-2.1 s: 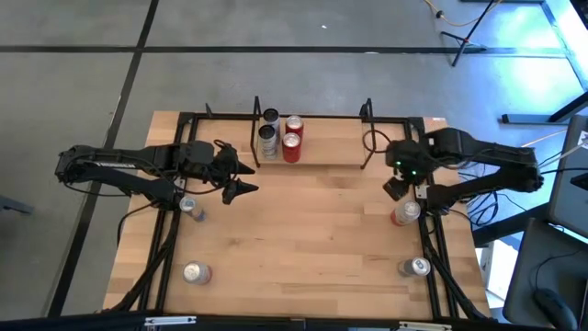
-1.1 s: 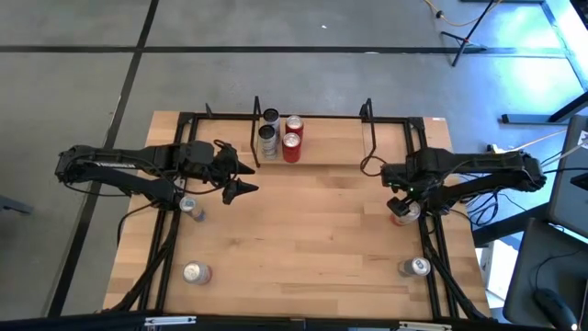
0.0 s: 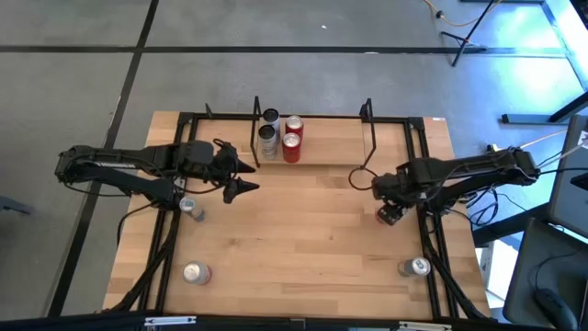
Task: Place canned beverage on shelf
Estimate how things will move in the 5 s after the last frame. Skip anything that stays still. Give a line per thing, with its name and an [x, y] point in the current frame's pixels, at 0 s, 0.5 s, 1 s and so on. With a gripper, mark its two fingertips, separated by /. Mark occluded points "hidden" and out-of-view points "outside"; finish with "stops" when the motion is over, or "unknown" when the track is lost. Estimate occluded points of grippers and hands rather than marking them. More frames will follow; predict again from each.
white and red can: [390, 211] [336, 191] [304, 184] [303, 183] [311, 170] [316, 151] [315, 134] stops
robot's left gripper: [257, 172]/[259, 186] [272, 175]/[274, 188] [289, 179]/[289, 186] [291, 183]/[291, 188] [278, 178]/[278, 183] [258, 171]/[258, 176] [258, 169]/[258, 174] [258, 169]/[259, 174] [258, 169]/[259, 174] [260, 164]/[262, 175] [267, 174]/[266, 187]
robot's right gripper: [391, 214]/[400, 205] [345, 196]/[351, 182] [316, 187]/[320, 172] [306, 184]/[310, 169] [308, 173]/[313, 157] [310, 143]/[316, 129] [312, 132]/[319, 121] [311, 132]/[317, 121] [310, 134]/[319, 117] [326, 135]/[335, 114] [332, 197]/[333, 170]

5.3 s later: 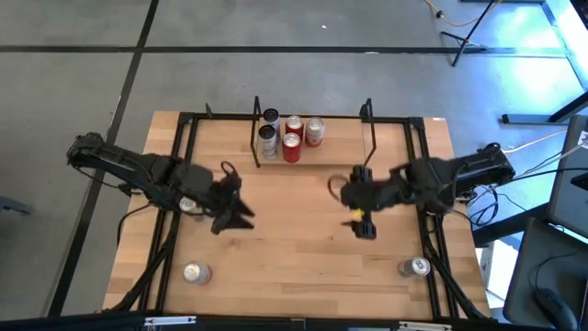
robot's left gripper: [255, 216]/[254, 227] [235, 245]/[238, 254] [240, 237]/[243, 246] [258, 238]/[260, 250] [214, 266]/[222, 280] [195, 267]/[207, 280] [185, 259]/[203, 278] [191, 269]/[212, 285] [179, 265]/[201, 281] [183, 269]/[202, 285] [197, 269]/[208, 281]
robot's right gripper: [341, 223]/[341, 195] [352, 249]/[350, 220] [351, 245]/[352, 217] [349, 242]/[352, 214] [349, 243]/[351, 215] [348, 242]/[350, 214] [347, 240]/[349, 212] [345, 235]/[349, 207] stops

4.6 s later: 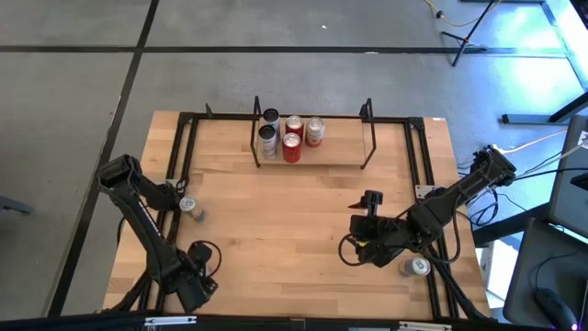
white and red can: [198, 272] hidden [262, 251] [280, 248] [289, 247] stops
robot's left gripper: [184, 271]/[203, 285] [203, 268]/[213, 281] [248, 242]/[256, 256] [270, 226]/[276, 241] [283, 232]/[287, 248] [284, 232]/[289, 251] [280, 236]/[284, 256] [267, 235]/[270, 258] [228, 250]/[232, 272] [222, 253]/[227, 274] [223, 253]/[227, 274]
robot's right gripper: [345, 237]/[349, 209] [351, 231]/[353, 204] [360, 235]/[361, 207] [353, 248]/[352, 221] [351, 251]/[351, 224] [349, 254]/[348, 228] [347, 254]/[346, 228] [338, 258]/[337, 231] [301, 258]/[304, 231] [285, 260]/[289, 233] [281, 255]/[286, 231]

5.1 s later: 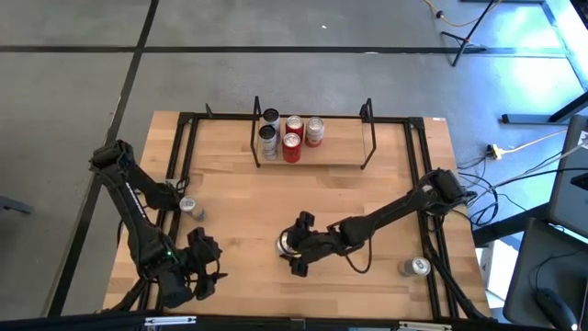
white and red can: [287, 246] [286, 243] [300, 206] [312, 177] [317, 154] [315, 147] stops
robot's left gripper: [223, 253]/[227, 274] [223, 253]/[227, 274] [225, 255]/[229, 276] [234, 251]/[237, 273] [235, 243]/[240, 265] [236, 239]/[242, 260] [236, 241]/[241, 262] [236, 241]/[241, 262] [234, 243]/[237, 263] [211, 204]/[216, 224] [190, 190]/[196, 209]
robot's right gripper: [280, 254]/[284, 232] [280, 248]/[284, 232] [295, 211]/[300, 195] [306, 180]/[311, 166] [312, 154]/[319, 142] [308, 146]/[315, 136] [307, 147]/[317, 134] [308, 144]/[318, 128] [312, 150]/[319, 129] [313, 207]/[316, 182] [308, 218]/[314, 193]

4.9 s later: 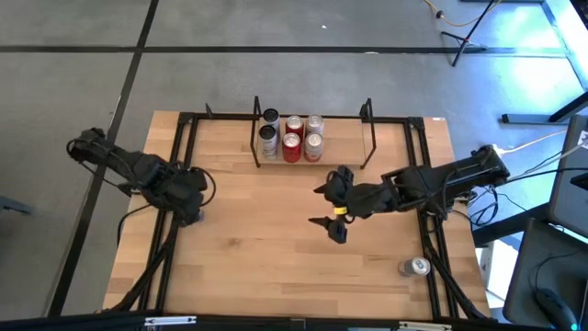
slim silver and blue can: [192, 209] [192, 209] [192, 209] [213, 216] [240, 230] [250, 237] hidden hidden hidden hidden [263, 246]
robot's left gripper: [193, 190]/[199, 209] [187, 194]/[193, 211] [190, 201]/[194, 214] [202, 203]/[206, 214] [232, 218]/[233, 232] [244, 223]/[244, 238] [251, 219]/[252, 235] [253, 217]/[255, 231] [256, 217]/[258, 230] [263, 224]/[265, 239] [267, 220]/[269, 241]
robot's right gripper: [309, 218]/[315, 192] [306, 222]/[311, 196] [305, 222]/[310, 196] [299, 224]/[304, 199] [284, 228]/[285, 220] [267, 238]/[267, 237] [273, 241]/[273, 240] [308, 216]/[312, 202] [312, 235]/[314, 215] [310, 237]/[311, 219] [308, 237]/[310, 219]

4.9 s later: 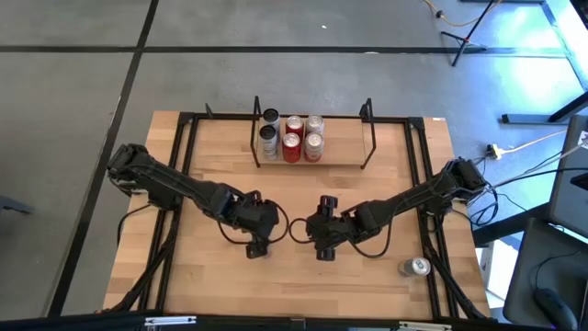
slim silver and blue can: [263, 246] [263, 246] [263, 246] [262, 244] [263, 243] [261, 234] [287, 179] [332, 130] [337, 122] [334, 126] [332, 128]
robot's left gripper: [268, 221]/[271, 241] [243, 228]/[246, 250] [246, 237]/[251, 257] [249, 230]/[255, 249] [256, 229]/[260, 249] [254, 226]/[258, 247] [236, 177]/[242, 196] [235, 147]/[249, 160] [241, 142]/[257, 153] stops
robot's right gripper: [309, 236]/[311, 218] [287, 250]/[289, 231] [265, 251]/[267, 232] [262, 251]/[264, 233] [258, 250]/[261, 232] [258, 240]/[260, 230] [274, 196]/[276, 184] [332, 126]/[338, 117] [336, 117]/[342, 111] [329, 124]/[335, 118] [327, 128]/[333, 122]

